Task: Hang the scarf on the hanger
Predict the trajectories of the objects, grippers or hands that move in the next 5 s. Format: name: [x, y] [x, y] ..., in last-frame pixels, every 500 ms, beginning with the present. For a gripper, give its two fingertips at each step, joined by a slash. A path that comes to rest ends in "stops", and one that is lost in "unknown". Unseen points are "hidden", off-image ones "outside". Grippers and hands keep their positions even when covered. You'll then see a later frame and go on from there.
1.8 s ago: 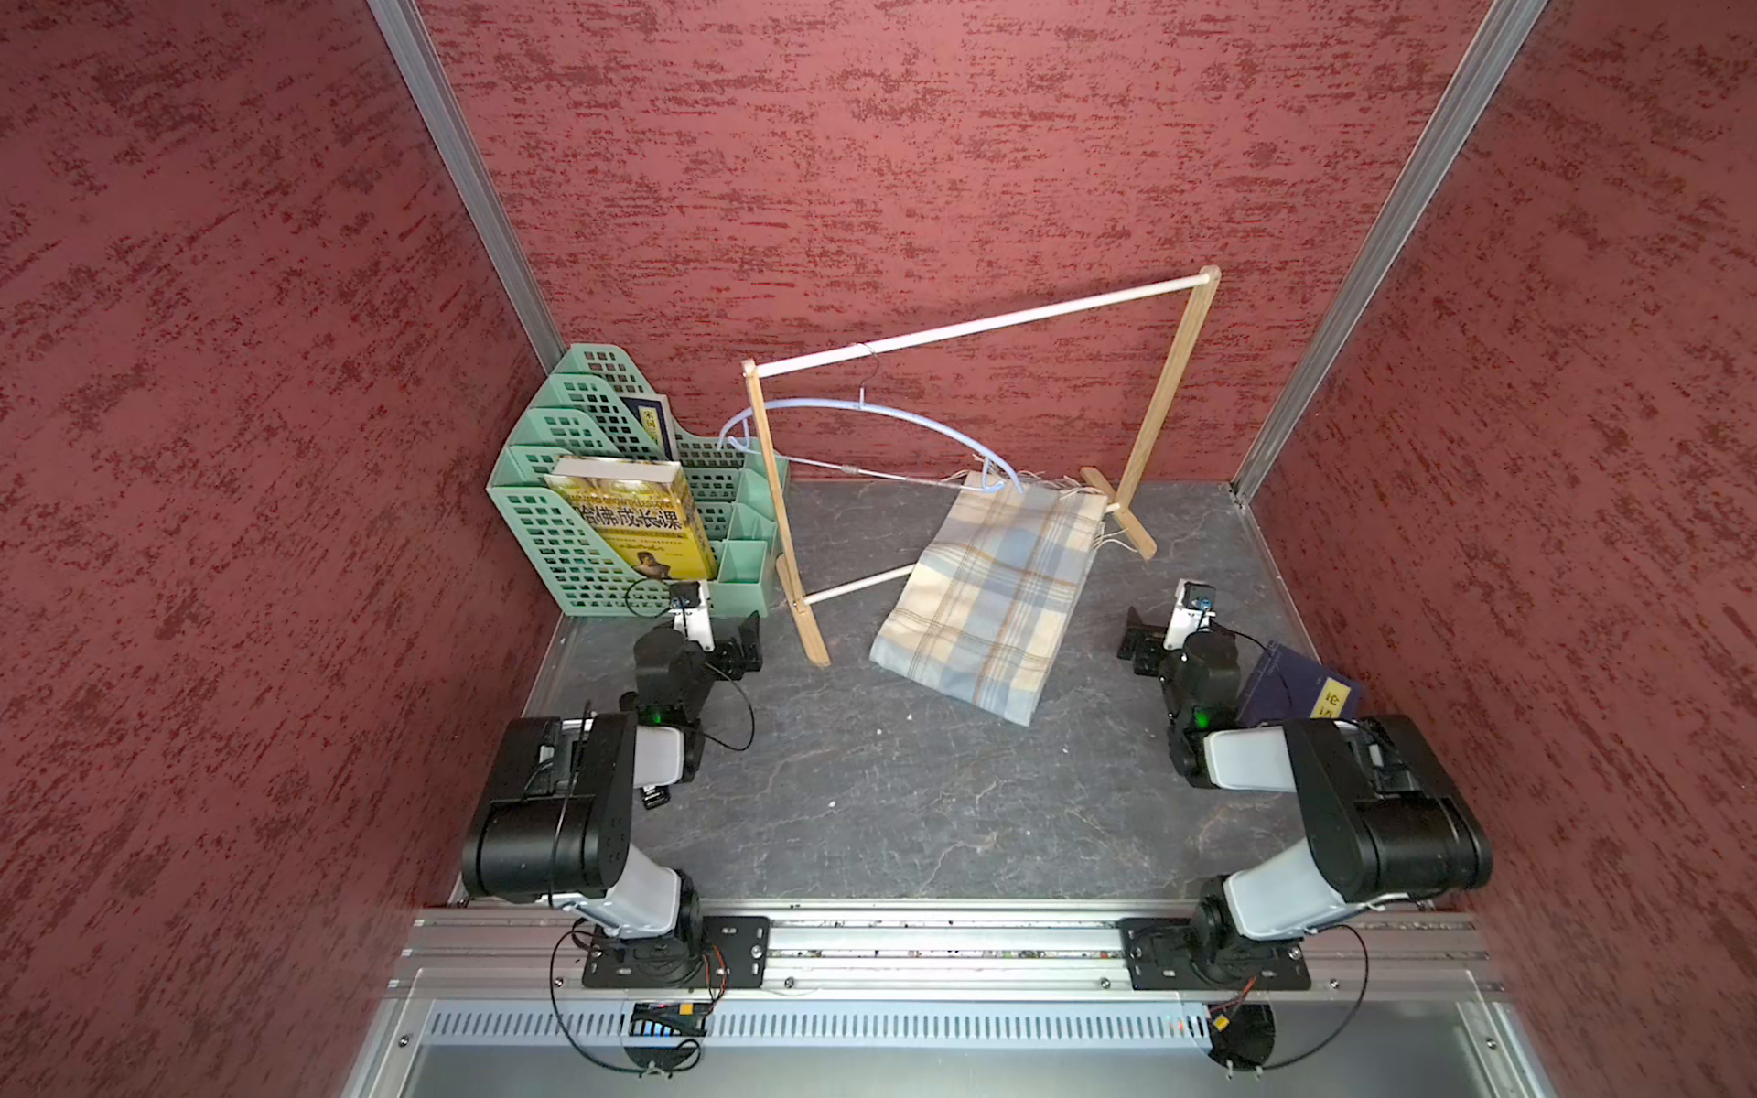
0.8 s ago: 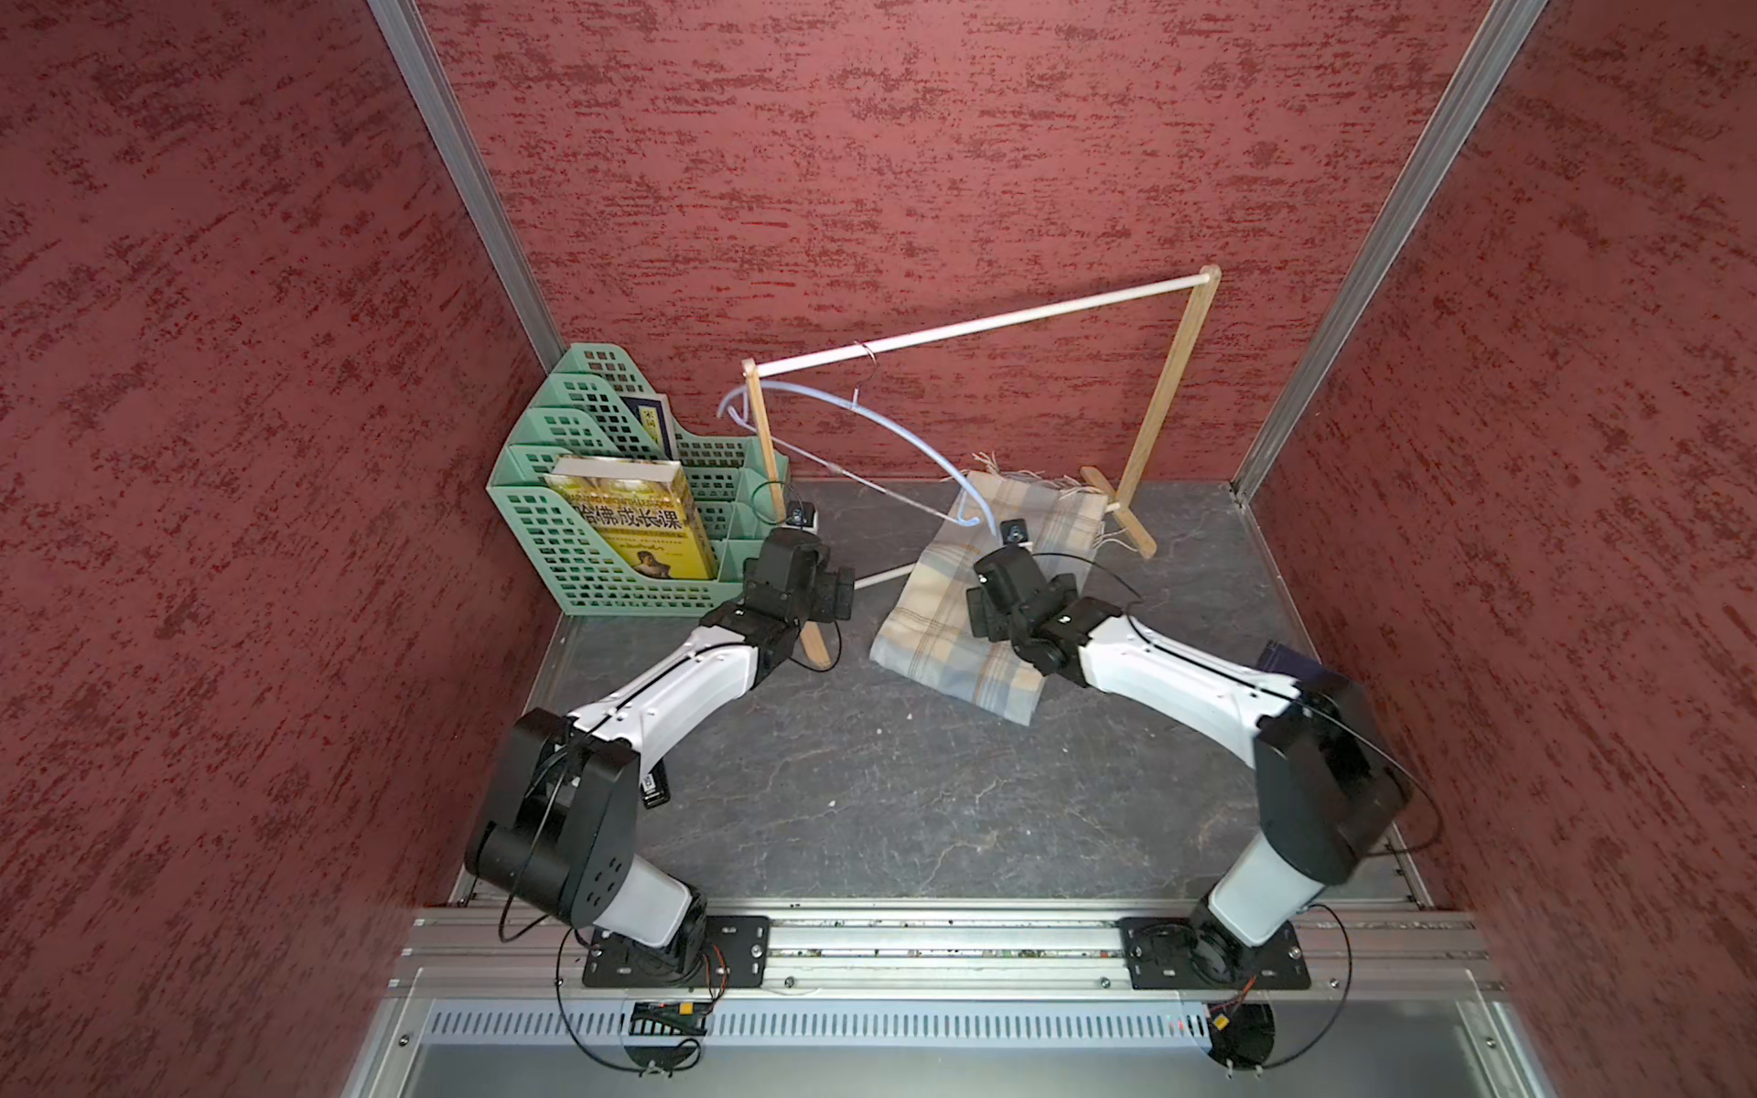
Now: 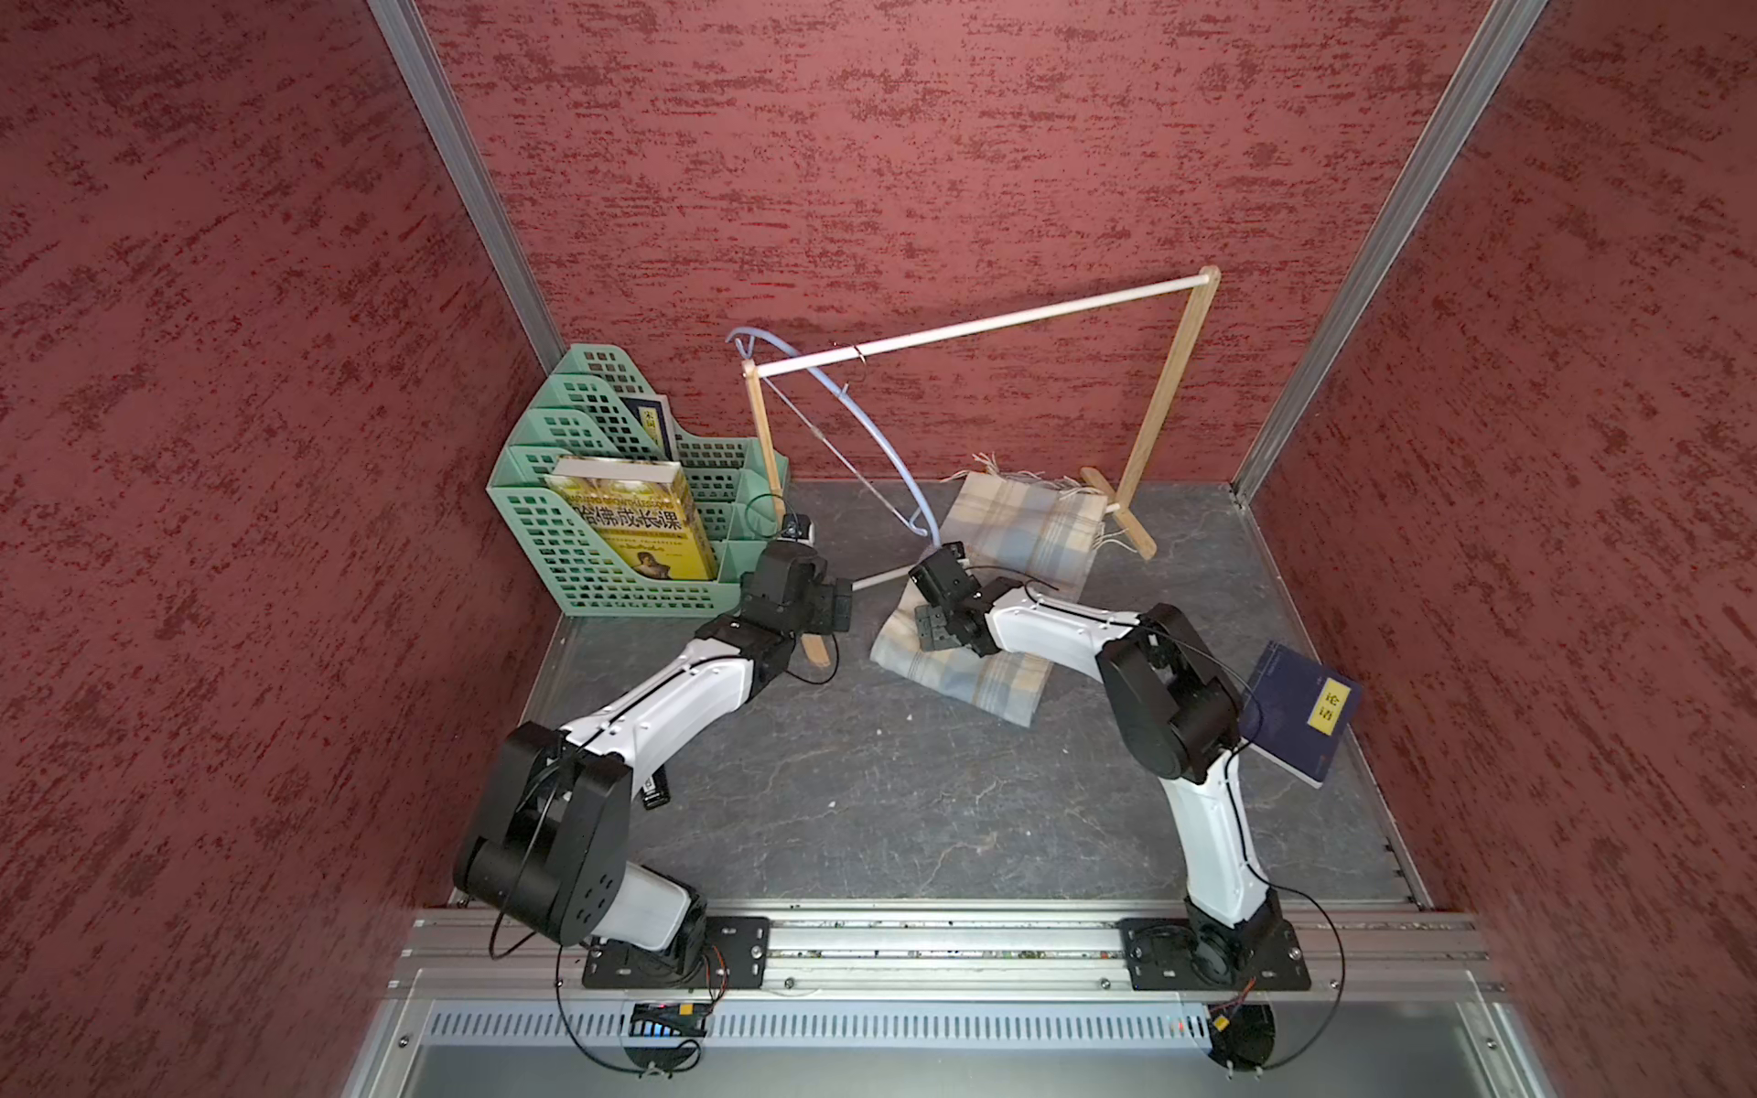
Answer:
plaid fringed scarf: [991, 593] [986, 634] [990, 697] [991, 729] [982, 733] [977, 723] [981, 721] [976, 731] stops
light blue clothes hanger: [843, 431] [903, 453] [852, 443] [871, 438] [862, 438] [870, 444] [875, 446] [877, 455] [877, 463] stops
robot's left gripper: [777, 581]/[842, 586] [781, 588]/[846, 594] [837, 605]/[902, 621] [927, 619]/[985, 639] [916, 635]/[973, 647] [887, 657]/[947, 662] [882, 678]/[944, 682] [870, 705]/[933, 710] [864, 711]/[927, 714] [855, 718]/[919, 718] [849, 734]/[913, 729]
robot's right gripper: [939, 623]/[996, 613] [946, 691]/[1007, 679] [963, 798]/[1030, 782] [1029, 814]/[1102, 808] [1044, 805]/[1119, 811] [1050, 757]/[1118, 776] [1067, 722]/[1134, 737] [1110, 700]/[1119, 702] [1097, 738]/[1098, 738] [1087, 717]/[1089, 718] [1110, 740]/[1112, 741]

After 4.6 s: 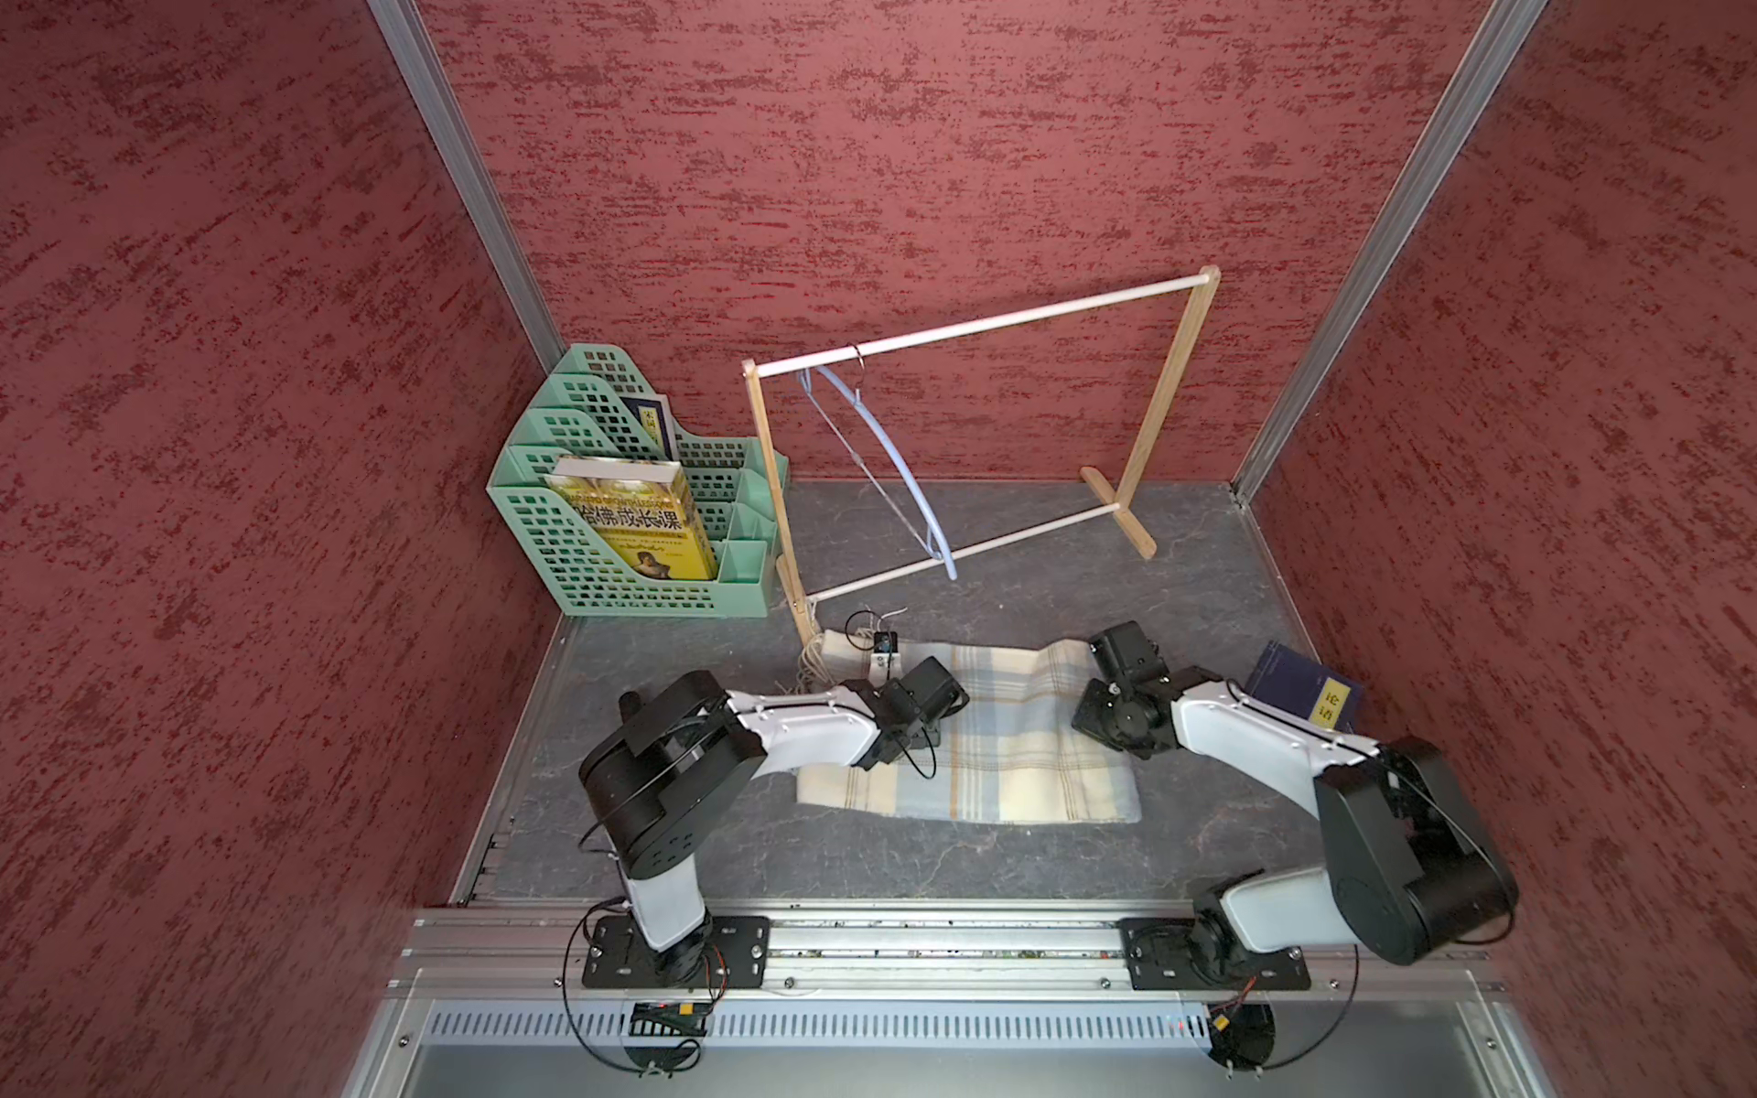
light blue clothes hanger: [884, 464] [870, 469] [873, 472] [854, 483] [852, 481] [854, 473] [854, 470] [867, 469] [868, 469] [868, 469] [888, 445]
robot's left gripper: [853, 719]/[917, 719] [849, 736]/[914, 730] [847, 735]/[914, 736] [845, 660]/[917, 670] [790, 700]/[863, 713] [800, 735]/[869, 752] [796, 741]/[865, 758] [798, 740]/[867, 756] [793, 741]/[862, 755] [788, 739]/[857, 754] [792, 674]/[865, 688]
robot's right gripper: [1093, 724]/[1095, 724] [1110, 740]/[1112, 741] [1059, 655]/[1103, 664] [971, 548]/[1027, 535] [883, 512]/[936, 494] [826, 527]/[880, 507] [830, 559]/[879, 542] [856, 566]/[899, 551] [880, 548]/[907, 540] [888, 547]/[897, 544] [929, 524]/[937, 521]

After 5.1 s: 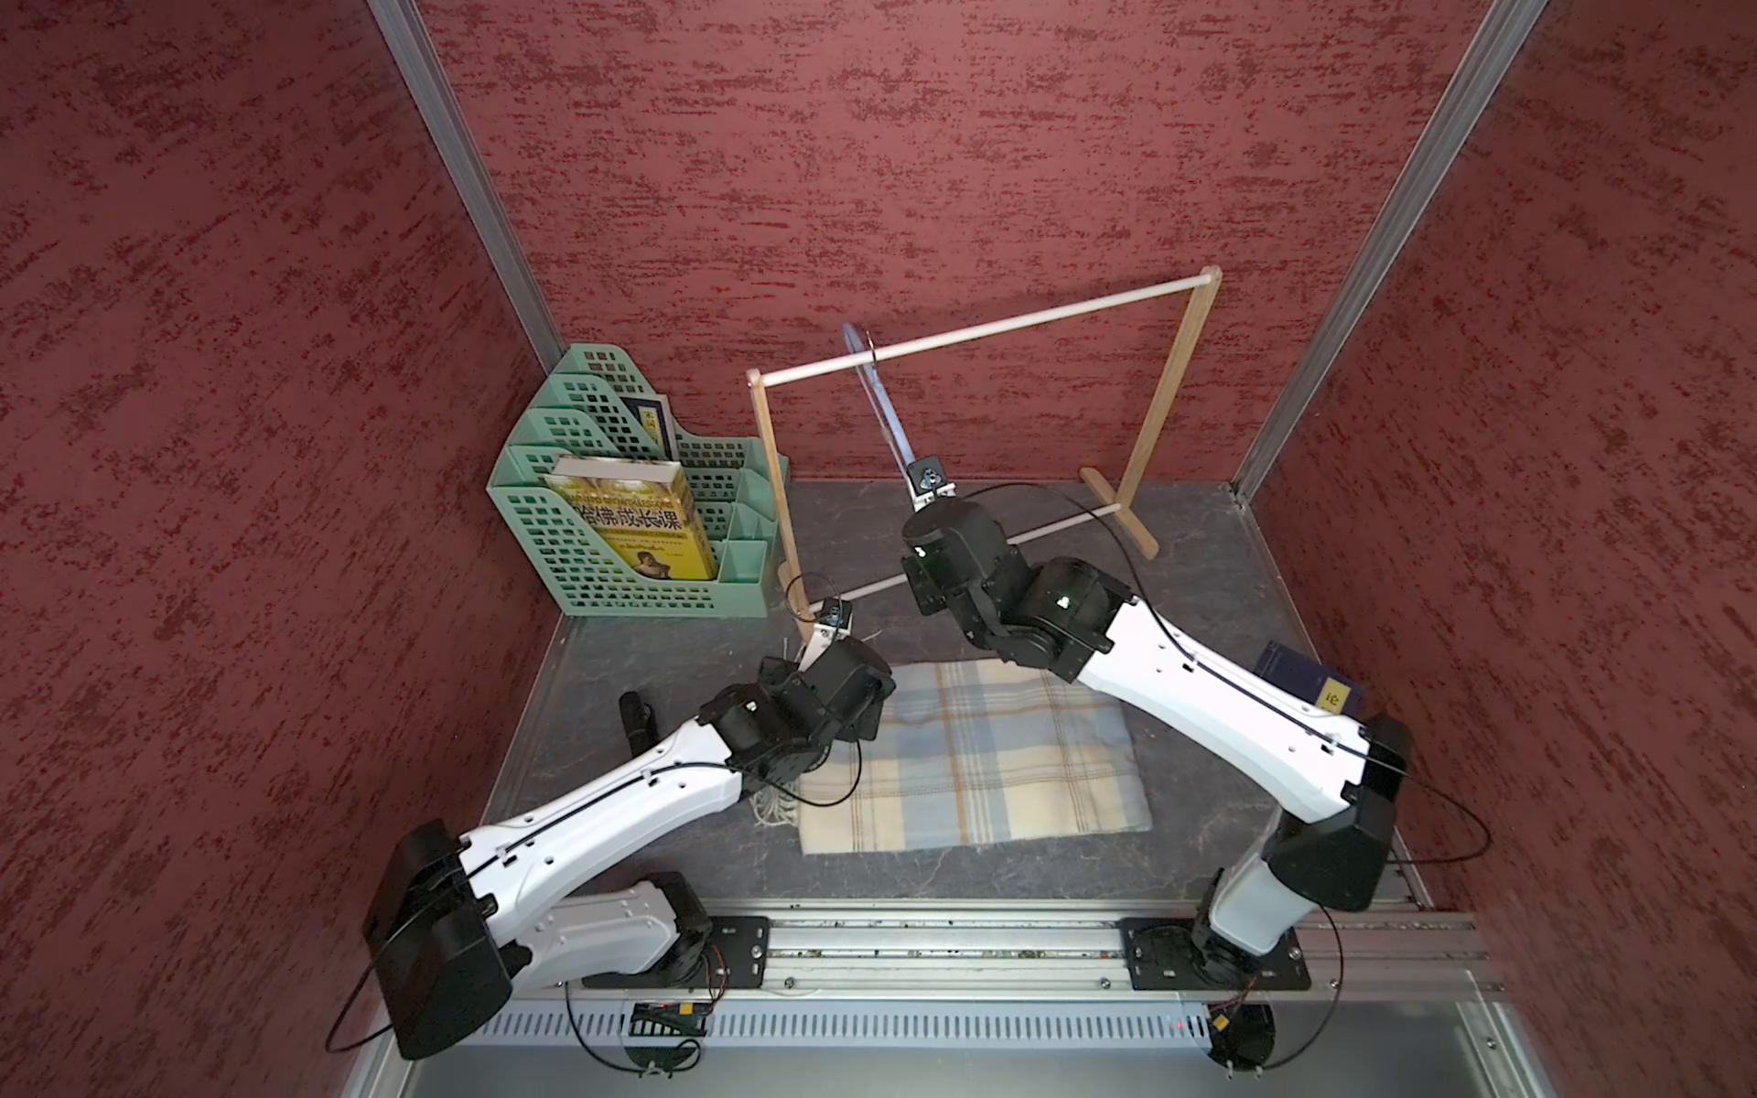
light blue clothes hanger: [895, 436] [933, 535] [972, 517] [973, 498] [933, 511] stops
robot's left gripper: [793, 670]/[866, 686] [799, 650]/[875, 671] [873, 602]/[948, 617] [886, 578]/[951, 576] [870, 510]/[936, 498] [907, 523]/[965, 509] [908, 511]/[945, 500] [901, 484]/[932, 473] [904, 488]/[936, 478] [906, 486]/[927, 479] [911, 484]/[920, 481]
robot's right gripper: [935, 535]/[944, 531] [973, 620]/[980, 616] [995, 624]/[1003, 622] [995, 596]/[1003, 595] [968, 611]/[975, 609] stops

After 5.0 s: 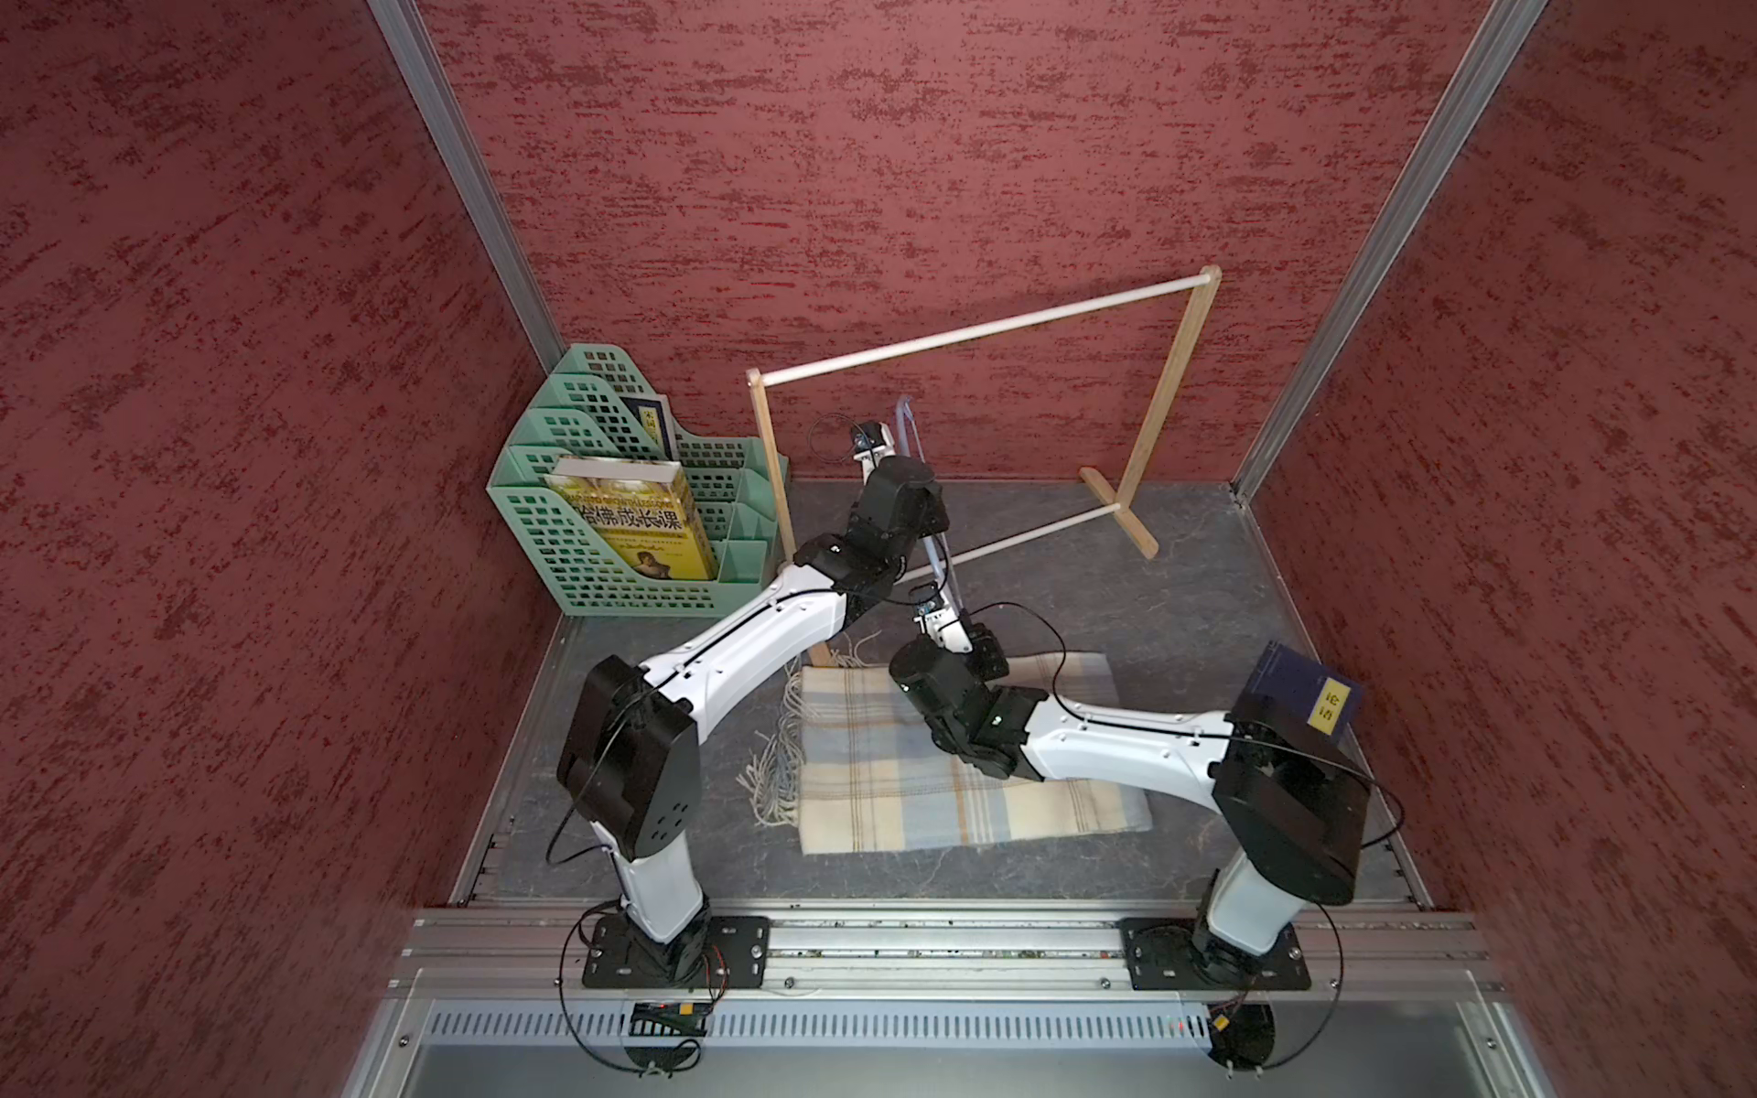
light blue clothes hanger: [925, 519] [925, 522] [930, 561] [939, 623] [949, 712] [957, 747] [965, 745] [971, 749] [981, 752] [972, 754] [967, 755]
robot's left gripper: [910, 484]/[921, 481] [910, 489]/[917, 486] [906, 520]/[913, 516] [899, 543]/[907, 541] [924, 700]/[931, 699] [935, 699]/[943, 697] [940, 697]/[947, 696] [946, 698]/[954, 697] [958, 702]/[965, 700] [946, 706]/[953, 704] [939, 711]/[946, 709]
robot's right gripper: [958, 615]/[965, 613] [948, 620]/[977, 611] [981, 658]/[1034, 639] [1004, 739]/[1064, 715] [1060, 714]/[1118, 723] [1071, 726]/[1127, 741] [1079, 731]/[1135, 747] [1085, 728]/[1139, 747] [1080, 732]/[1132, 751] [1085, 736]/[1138, 756] [1104, 742]/[1105, 743]

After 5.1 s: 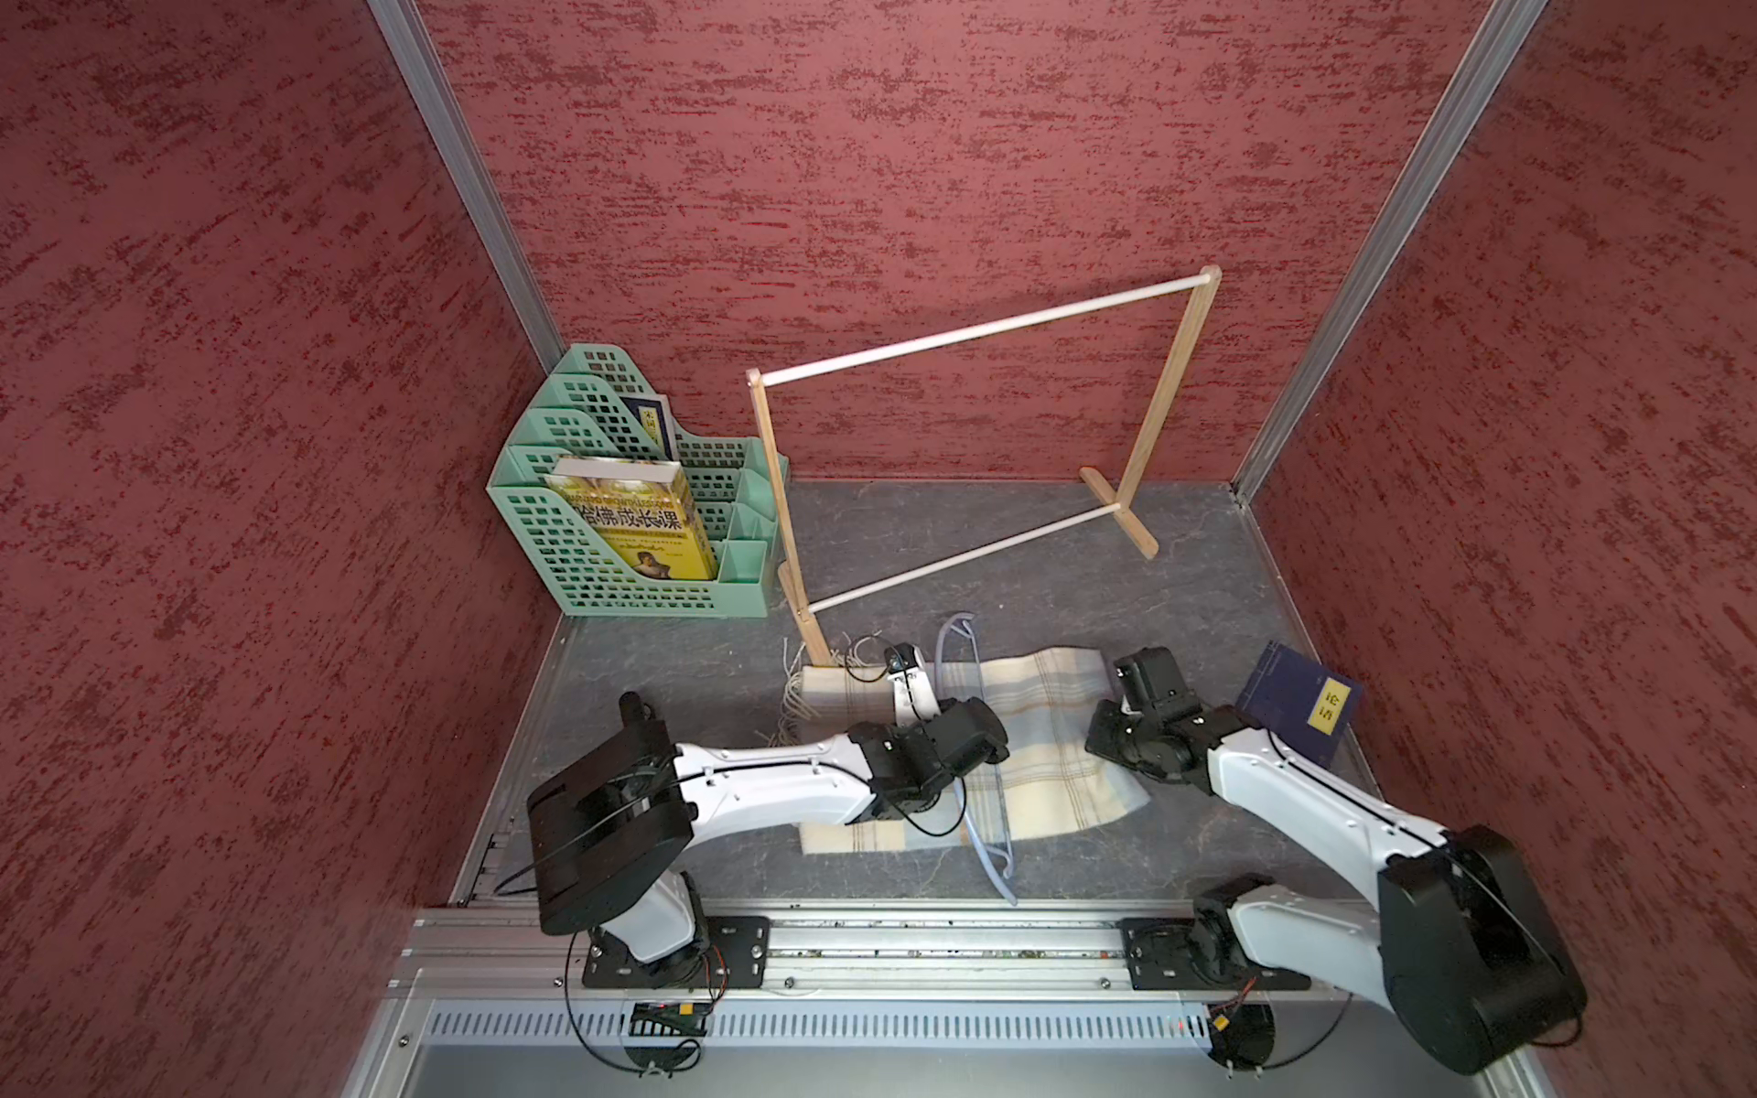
plaid fringed scarf: [964, 752] [931, 749] [914, 752] [916, 752] [931, 755] [931, 755] [931, 754] [933, 749] [936, 745] [946, 736] [957, 729]
light blue clothes hanger: [966, 755] [966, 755] [969, 752] [966, 750] [986, 752] [986, 752] [989, 751] [994, 747] [1000, 741] [1019, 729] [1036, 721]
robot's left gripper: [939, 711]/[946, 709] [939, 709]/[947, 707] [946, 705]/[953, 703] [943, 702]/[950, 700] [963, 702]/[970, 701] [961, 702]/[969, 700] [967, 697]/[974, 696] [973, 693]/[981, 692] [975, 689]/[982, 688] [1010, 668]/[1017, 668] [1023, 662]/[1030, 662]
robot's right gripper: [1097, 735]/[1099, 735] [994, 713]/[996, 713] [942, 752]/[944, 751] [937, 758]/[955, 755] [986, 751]/[1013, 743] [1023, 765]/[1045, 761] [1018, 783]/[1019, 783] [977, 796]/[978, 796] [1026, 769]/[1048, 763] [1044, 792]/[1074, 783] [1037, 804]/[1069, 794]

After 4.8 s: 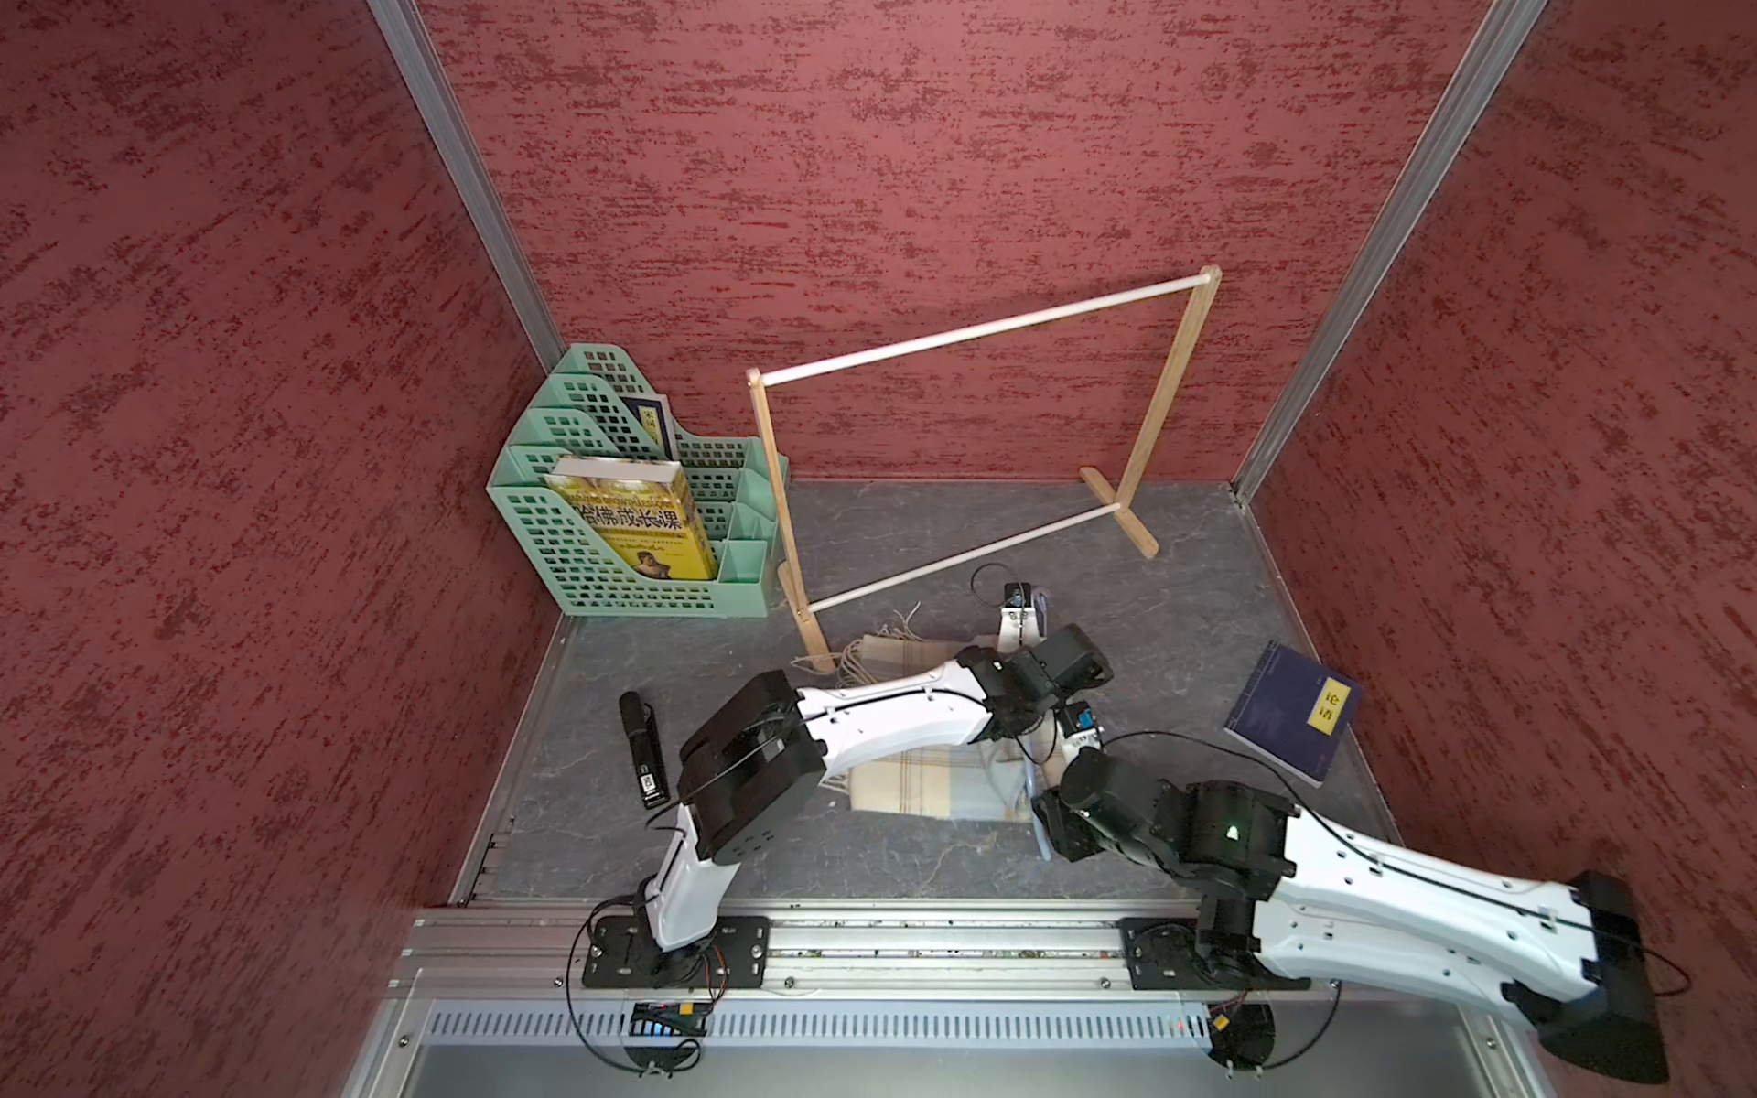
light blue clothes hanger: [1035, 722] [1038, 719] [1038, 719] [1038, 719] [1038, 719] [1043, 717] [1044, 711] [1060, 711] [1069, 711] stops
robot's left gripper: [1022, 663]/[1029, 663] [1023, 663]/[1030, 663] [1024, 663]/[1032, 663] [1025, 663]/[1032, 663] [1027, 662]/[1034, 662] [1029, 662]/[1036, 662] [964, 646]/[1035, 655] [895, 686]/[963, 688] [970, 707]/[1022, 699] [990, 717]/[1034, 707] [1011, 710]/[1048, 703]

